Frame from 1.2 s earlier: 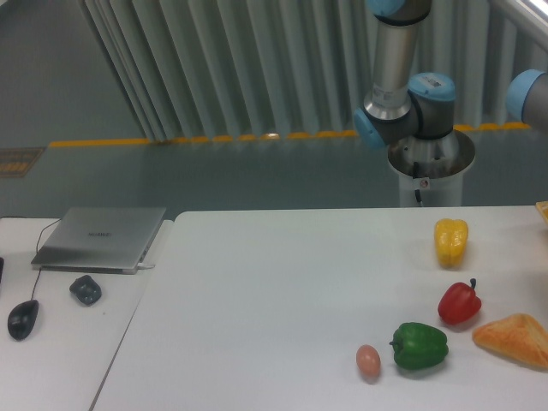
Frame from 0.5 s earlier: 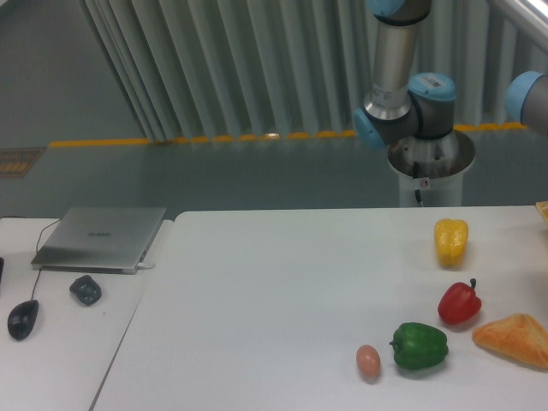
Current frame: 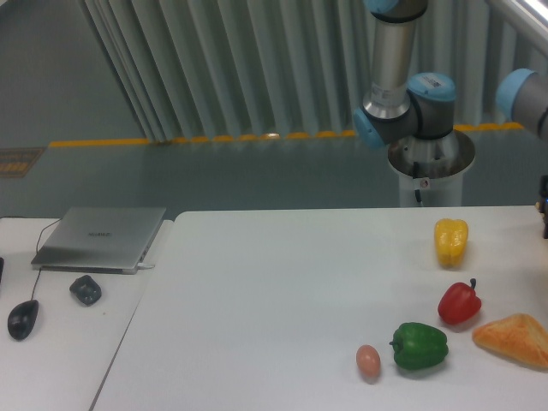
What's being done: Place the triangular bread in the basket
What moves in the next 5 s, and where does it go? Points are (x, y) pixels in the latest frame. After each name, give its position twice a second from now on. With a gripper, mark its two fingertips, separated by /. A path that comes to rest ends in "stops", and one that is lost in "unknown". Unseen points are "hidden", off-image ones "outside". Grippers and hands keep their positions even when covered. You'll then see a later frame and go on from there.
triangular bread: (516, 341) (516, 341) (516, 341) (516, 341) (516, 341) (515, 337) (518, 322) (533, 294) hidden hidden hidden
gripper: outside (509, 273)/(485, 240) (521, 308)/(502, 271) (537, 329)/(517, 290) (536, 344)/(517, 304) (530, 338)/(519, 315) (536, 319)/(529, 306) (546, 295)/(538, 282) outside outside outside

